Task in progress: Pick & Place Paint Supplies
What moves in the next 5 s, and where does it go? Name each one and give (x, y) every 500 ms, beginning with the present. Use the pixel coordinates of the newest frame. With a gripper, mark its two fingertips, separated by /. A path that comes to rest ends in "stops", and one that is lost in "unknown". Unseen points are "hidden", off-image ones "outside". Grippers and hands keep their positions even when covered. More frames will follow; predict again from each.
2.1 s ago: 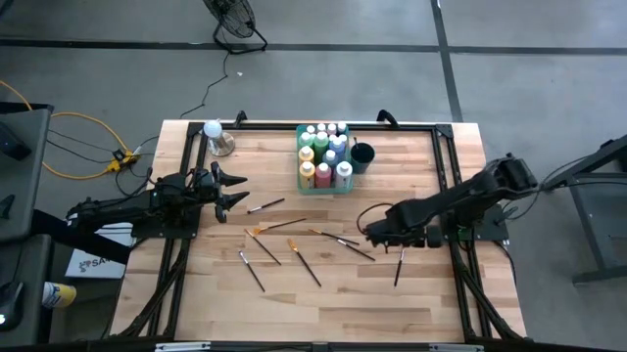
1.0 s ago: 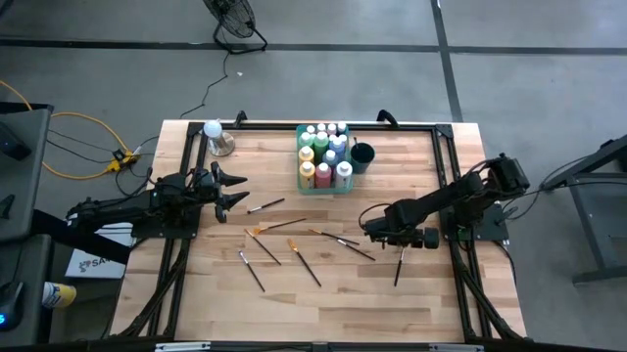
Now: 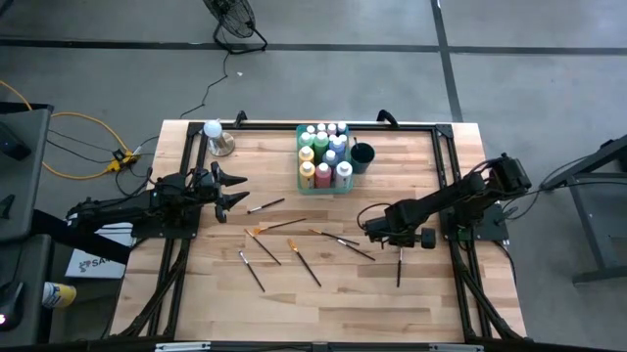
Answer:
black paintbrush with silver ferrule: (400, 267) (389, 253) (366, 203) (368, 158) (361, 150) hidden hidden hidden (359, 149) stops
robot's right gripper: (400, 246)/(401, 247) (385, 234)/(385, 234) (372, 178)/(372, 178) (375, 127)/(375, 127) (364, 127)/(364, 127) (361, 134)/(365, 133) (346, 175)/(353, 169) (324, 213)/(327, 206) (310, 226)/(312, 218) (307, 234)/(308, 226) (307, 233)/(308, 225)

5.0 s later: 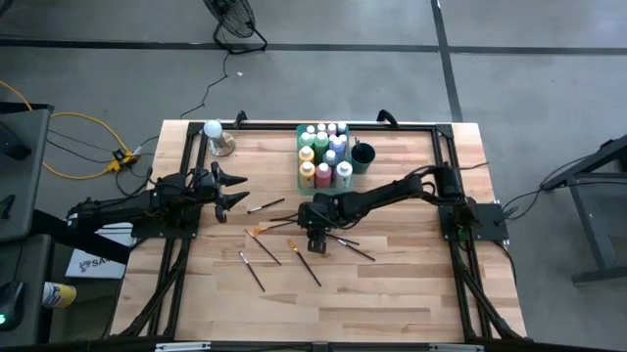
black paintbrush with gold ferrule: (334, 237) (334, 237) (334, 237) (334, 237) (335, 237) (333, 225) (366, 208) (380, 171) (372, 162) (364, 153) (358, 146)
robot's right gripper: (307, 233)/(308, 225) (308, 232)/(310, 224) (308, 232)/(310, 224) (308, 236)/(309, 230) (311, 236)/(311, 236) (307, 206)/(307, 206) (348, 171)/(348, 171) (385, 132)/(385, 132) (369, 108)/(369, 108) (359, 107)/(359, 107) (352, 113)/(352, 113)

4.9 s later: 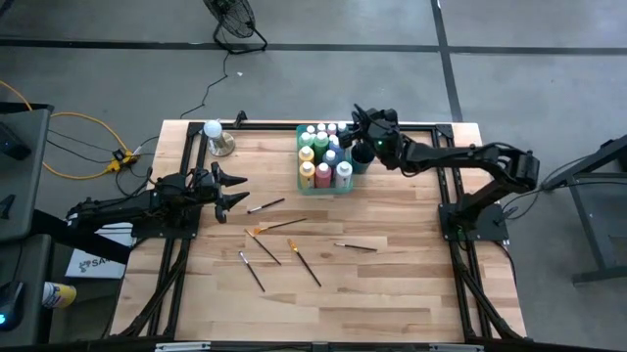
thin black paintbrush with silver ferrule: (356, 246) (356, 246) (356, 246) (356, 246) (356, 246) (356, 246) (355, 246) (355, 246) (354, 238) (353, 228) (357, 200)
robot's right gripper: (352, 112)/(353, 112) (349, 118)/(354, 116) (341, 167)/(346, 160) (338, 227)/(339, 219) (332, 249)/(332, 241) (334, 245)/(334, 237) (334, 249)/(335, 241) (335, 245)/(335, 241) (334, 242)/(334, 242) (333, 204)/(333, 204) (377, 155)/(377, 155)

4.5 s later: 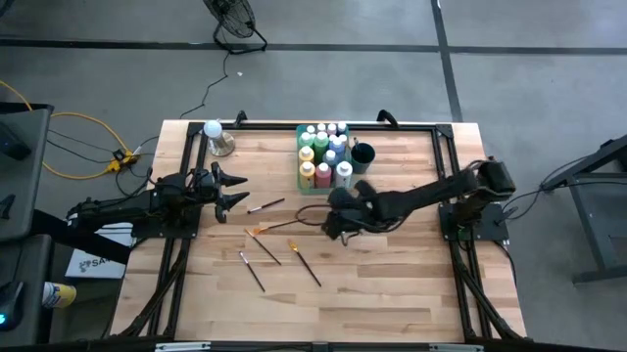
thin black paintbrush with silver ferrule: (353, 228) (357, 200) (361, 173) (365, 146) hidden hidden (365, 150) stops
robot's right gripper: (333, 204)/(333, 204) (377, 155)/(377, 155) (390, 131)/(390, 131) (368, 117)/(368, 117) (358, 123)/(358, 123) (354, 132)/(361, 129) (338, 174)/(345, 168) (337, 201)/(342, 195) (345, 213)/(347, 200) (373, 209)/(374, 195) (383, 200)/(385, 185)

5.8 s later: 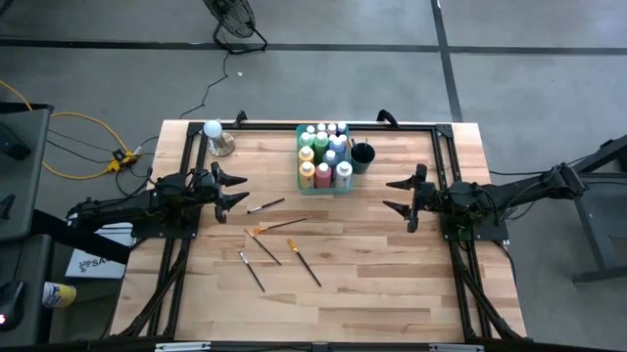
robot's left gripper: (247, 181)/(249, 193) (248, 185)/(248, 194) (240, 192)/(244, 198) (242, 202)/(249, 211) (246, 207)/(252, 216) (245, 208)/(251, 218) (249, 209)/(253, 216) (251, 213)/(251, 214) (250, 199)/(250, 199) (274, 157)/(274, 157) (309, 131)/(309, 131)

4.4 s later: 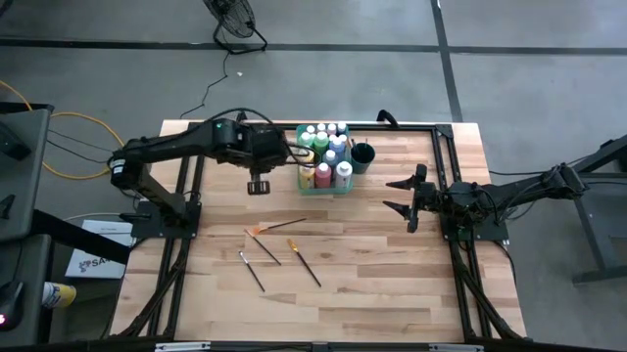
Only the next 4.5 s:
flat black paintbrush with silver ferrule: hidden hidden hidden (356, 160) (356, 168) (356, 171) (357, 165) (361, 148) (365, 132) (370, 134)
robot's left gripper: (267, 163)/(267, 163) (305, 137)/(305, 137) (326, 129)/(326, 129) (343, 131)/(343, 131) (346, 139)/(346, 139) (345, 141)/(345, 141) (346, 141)/(346, 141) (343, 134)/(340, 138) (296, 117)/(299, 128) (284, 134)/(288, 143)
robot's right gripper: (383, 201)/(385, 185) (386, 191)/(386, 182) (392, 172)/(392, 169) (386, 170)/(384, 165) (363, 166)/(360, 161) (348, 162)/(344, 157) (347, 157)/(347, 157) (345, 153)/(345, 153) (361, 121)/(361, 121) (369, 120)/(369, 120)

